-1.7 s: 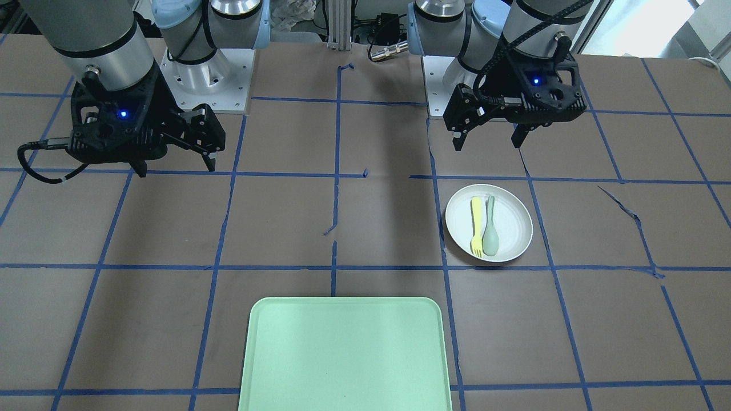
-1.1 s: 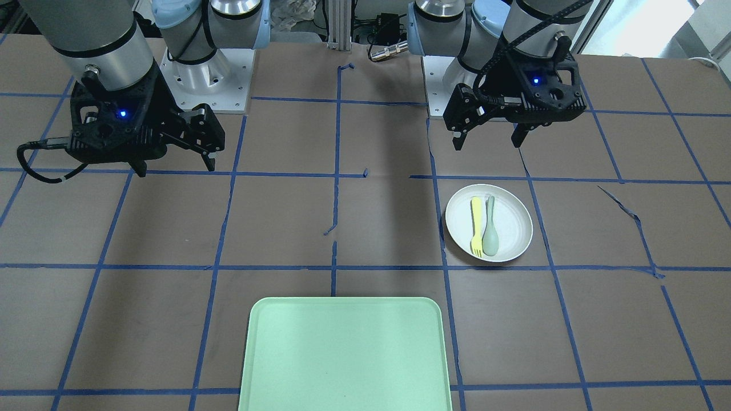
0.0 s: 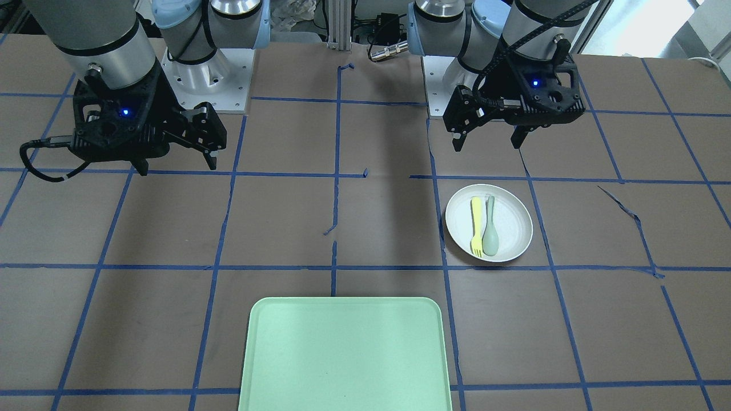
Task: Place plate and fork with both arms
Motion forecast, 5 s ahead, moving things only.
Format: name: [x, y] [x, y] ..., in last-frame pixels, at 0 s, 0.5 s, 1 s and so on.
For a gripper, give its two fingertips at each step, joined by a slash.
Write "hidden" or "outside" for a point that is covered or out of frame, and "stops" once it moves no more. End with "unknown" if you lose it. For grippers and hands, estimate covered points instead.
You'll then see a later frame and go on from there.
white plate: [489, 223] [489, 223] [489, 223] [489, 223] [489, 223] [489, 223] [490, 223] [477, 240] [444, 279] [412, 317] [376, 348]
yellow fork: [476, 226] [476, 226] [476, 226] [476, 226] [476, 226] [477, 226] [478, 227] [464, 244] [430, 283] [396, 321] [360, 354]
pale green spoon: [490, 226] [490, 226] [490, 226] [490, 226] [490, 226] [490, 226] [492, 226] [478, 242] [446, 280] [414, 317] [379, 349]
robot's left gripper: [511, 145]/[458, 148] [512, 145]/[459, 148] [511, 148]/[458, 150] [535, 185]/[490, 191] [548, 210]/[513, 213] [540, 217]/[513, 220] [530, 221]/[521, 222] [525, 224]/[523, 224] [516, 244]/[514, 244] [471, 295]/[470, 295] [416, 343]/[414, 343]

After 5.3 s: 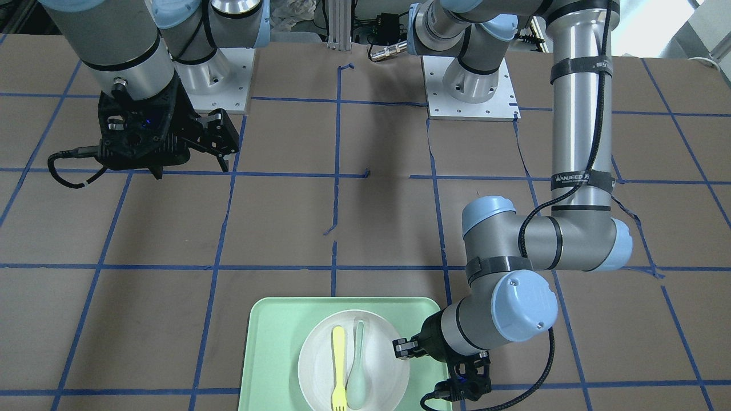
robot's left gripper: [402, 352]/[400, 352] [402, 352]/[399, 353] [444, 323]/[407, 329] [495, 238]/[444, 242] [502, 169]/[449, 168] [499, 163]/[447, 162] stops
robot's right gripper: [225, 168]/[164, 174] [225, 167]/[164, 174] [225, 168]/[164, 174] [222, 167]/[160, 173] [215, 173]/[152, 177] [251, 239]/[188, 241] [319, 340]/[265, 338] [336, 370]/[298, 369] [348, 352]/[313, 354] [347, 349]/[318, 351] [344, 350]/[322, 351]

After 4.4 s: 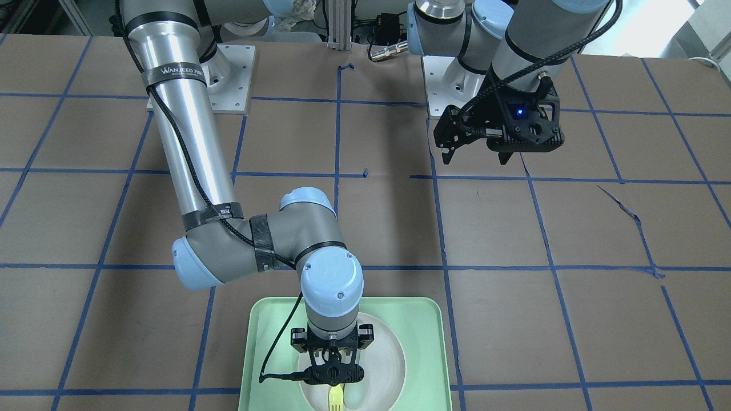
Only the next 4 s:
yellow fork: [337, 370] [335, 371] [334, 373] [319, 373] [299, 373] [278, 372] stops
robot's right gripper: [347, 349]/[318, 351] [344, 350]/[322, 351] [338, 351]/[327, 352] [329, 354]/[318, 354] [285, 357]/[273, 357] [281, 345]/[269, 346] [259, 281]/[207, 284] [231, 192]/[172, 193] [232, 160]/[173, 161]

